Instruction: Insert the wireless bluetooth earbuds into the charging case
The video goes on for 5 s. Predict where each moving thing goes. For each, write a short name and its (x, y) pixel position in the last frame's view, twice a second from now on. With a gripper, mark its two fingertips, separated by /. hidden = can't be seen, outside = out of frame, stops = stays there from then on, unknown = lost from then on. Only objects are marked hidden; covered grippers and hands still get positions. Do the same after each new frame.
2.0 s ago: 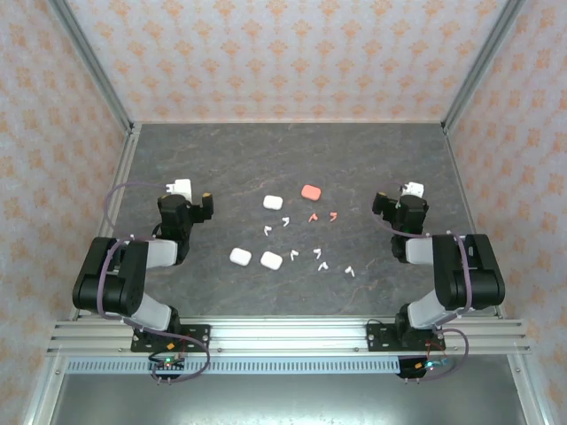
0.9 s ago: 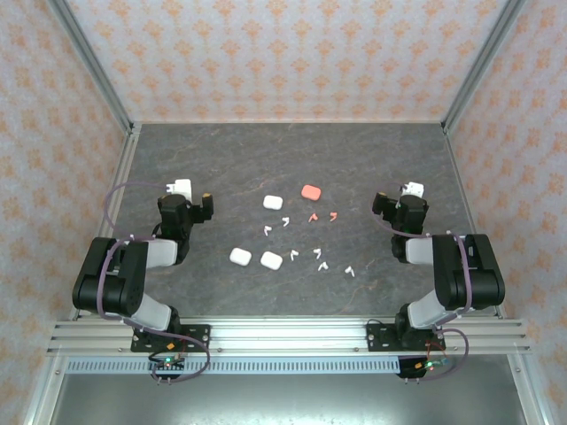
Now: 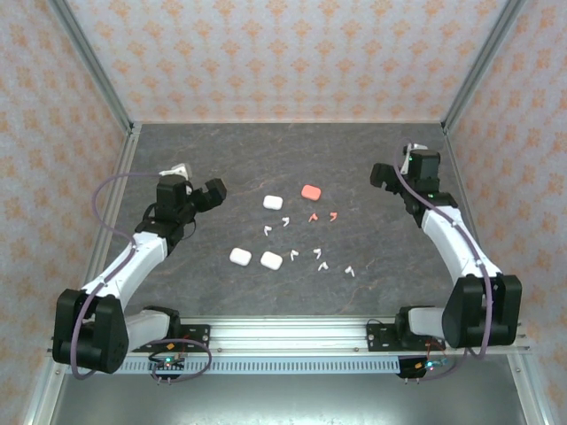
pink charging case: (311, 192) (311, 192) (311, 192) hidden hidden hidden hidden (312, 184) (310, 170) (301, 178) (299, 179)
robot's left gripper: (192, 195)/(219, 184) (221, 200)/(242, 185) (224, 197)/(245, 182) (222, 202)/(244, 186) (222, 202)/(244, 186) (222, 202)/(244, 186) (219, 202)/(241, 187) (221, 195)/(243, 184) (246, 167)/(263, 167) (279, 178)/(292, 181) (293, 184)/(302, 187)
robot's right gripper: (379, 171)/(410, 177) (336, 188)/(361, 181) (309, 193)/(328, 180) (295, 197)/(312, 184) (307, 208)/(321, 195) (307, 206)/(320, 195) (307, 202)/(317, 195) (311, 190)/(321, 183) (308, 182)/(317, 170) (301, 189)/(308, 176) (301, 190)/(307, 177)

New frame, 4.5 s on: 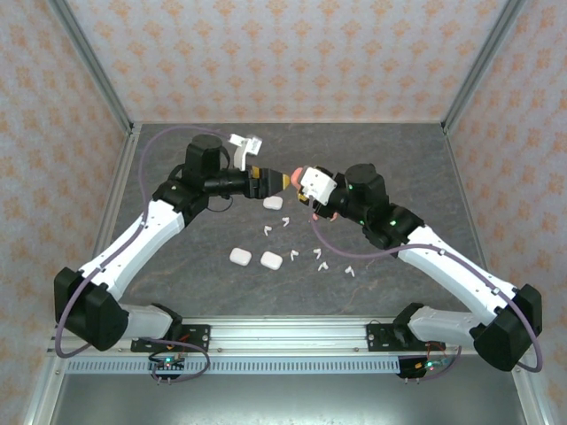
pink charging case: (301, 178) (299, 179) (297, 179) (293, 179) (278, 174) (279, 175) (279, 176) (280, 178) stops
robot's left gripper: (275, 177)/(288, 180) (290, 183)/(300, 186) (299, 188)/(302, 189) (294, 185)/(297, 186) (277, 178)/(281, 180) (279, 176)/(282, 180) (279, 178)/(283, 183) (280, 180)/(283, 184) (281, 182)/(284, 186) (281, 180)/(285, 184) (285, 185)/(288, 190)
robot's right gripper: (302, 188)/(309, 175) (301, 190)/(307, 176) (300, 193)/(306, 178) (300, 200)/(318, 168) (326, 176)/(352, 151) (331, 172)/(358, 161) (319, 187)/(337, 175) (307, 184)/(322, 172) (296, 178)/(310, 164) (293, 172)/(307, 160) (300, 161)/(317, 152)

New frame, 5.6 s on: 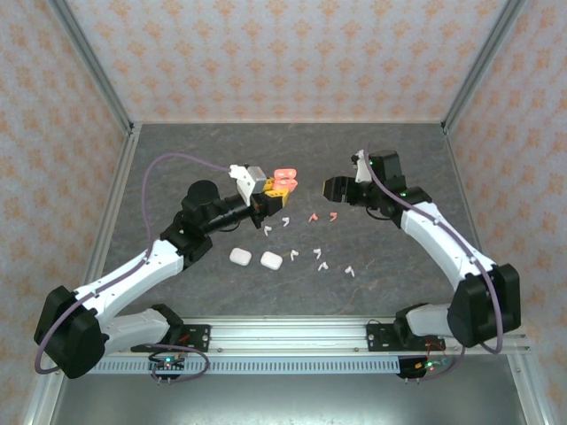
pink earbud: (313, 218) (313, 218) (313, 218) (312, 218) (311, 216) (315, 200) (306, 190) (297, 182) (293, 183) (290, 185) (288, 188)
robot's left gripper: (285, 186)/(288, 190) (285, 187)/(288, 192) (284, 188)/(287, 193) (284, 189)/(287, 194) (284, 190)/(287, 195) (284, 190)/(287, 195) (289, 193)/(292, 197) (294, 193)/(297, 197) stops
robot's right gripper: (326, 188)/(345, 190) (313, 210)/(327, 210) (307, 213)/(319, 213) (308, 215)/(316, 214) (311, 216)/(314, 216) (320, 192)/(324, 192) (324, 172)/(327, 170) (300, 177)/(303, 174) (295, 178)/(298, 175) (292, 183)/(294, 180) (288, 187)/(295, 180)

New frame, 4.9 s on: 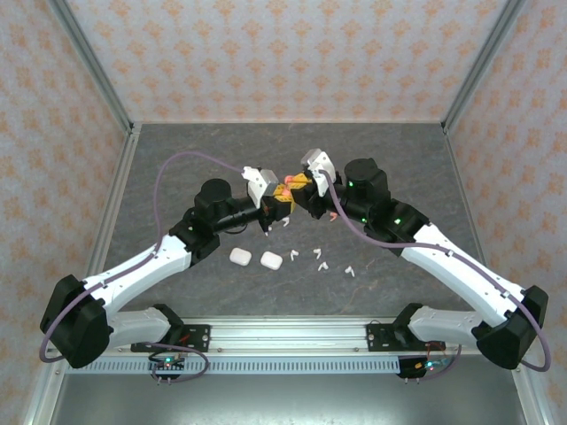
pink earbud: (333, 216) (333, 216) (333, 216) (333, 216) (333, 216) (332, 218) (331, 214) hidden (300, 177) (294, 179) (293, 181)
robot's left gripper: (294, 192)/(297, 197) (294, 192)/(297, 197) (289, 190)/(292, 195) (286, 192)/(289, 196) (284, 192)/(288, 197) (283, 192)/(287, 197) (282, 191)/(286, 196) (287, 190)/(290, 195) stops
robot's right gripper: (290, 185)/(294, 181) (297, 166)/(309, 157) (325, 168)/(341, 170) (326, 207)/(341, 209) (323, 210)/(335, 211) (325, 212)/(333, 212) (327, 212)/(333, 212) (325, 173)/(332, 172) (305, 167)/(311, 164) (294, 170)/(300, 167) (294, 173)/(300, 169)

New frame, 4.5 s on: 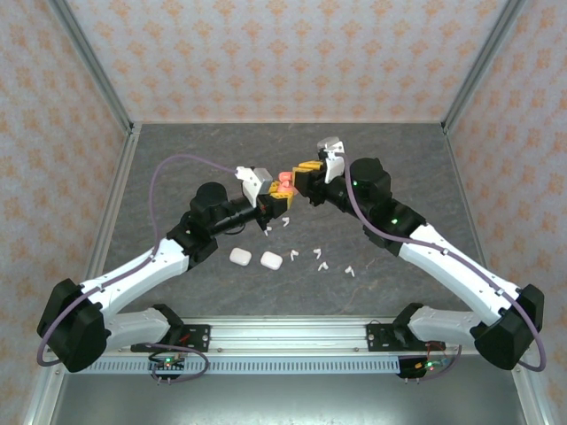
pink charging case: (289, 184) (289, 184) (289, 184) (287, 182) (286, 181) (286, 175) (285, 169) (287, 168) (289, 169) stops
pink earbud: (285, 184) (285, 184) (285, 184) (283, 183) (282, 182) (281, 175) (281, 169) (282, 168) (284, 170) stops
robot's left gripper: (289, 188)/(293, 193) (289, 188)/(293, 193) (289, 188)/(293, 193) (288, 187)/(291, 192) (286, 186)/(290, 191) (277, 168)/(280, 172) (284, 166)/(286, 170) (290, 172)/(292, 177) (292, 174)/(294, 179) stops
robot's right gripper: (294, 170)/(300, 167) (294, 173)/(300, 170) (291, 179)/(297, 176) (292, 163)/(303, 158) (306, 151)/(322, 148) (308, 154)/(319, 154) (305, 153)/(313, 151) (288, 158)/(294, 153) (289, 155)/(294, 150) (290, 161)/(296, 155) (290, 165)/(300, 159)

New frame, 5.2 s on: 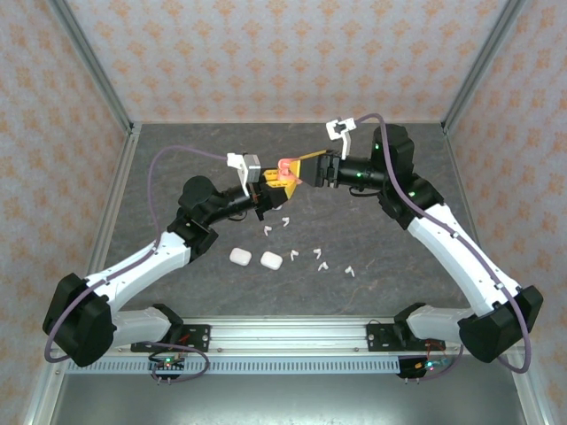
pink charging case: (290, 171) (289, 170) (288, 168) (288, 167) (280, 161) (272, 155) (272, 160) (273, 165) stops
robot's left gripper: (293, 176)/(295, 181) (292, 176)/(295, 181) (294, 177)/(296, 182) (285, 166)/(288, 170) (269, 143)/(273, 144) (272, 159)/(276, 158) (269, 167)/(275, 165) (260, 172)/(271, 169) (241, 150)/(255, 148) (212, 164)/(233, 159) (204, 171)/(226, 165)
robot's right gripper: (290, 166)/(299, 162) (292, 166)/(299, 161) (295, 172)/(301, 166) (312, 155)/(335, 153) (334, 156)/(357, 165) (337, 161)/(362, 171) (340, 163)/(365, 173) (340, 167)/(365, 176) (339, 177)/(367, 183) (297, 201)/(324, 194) (267, 209)/(289, 196)

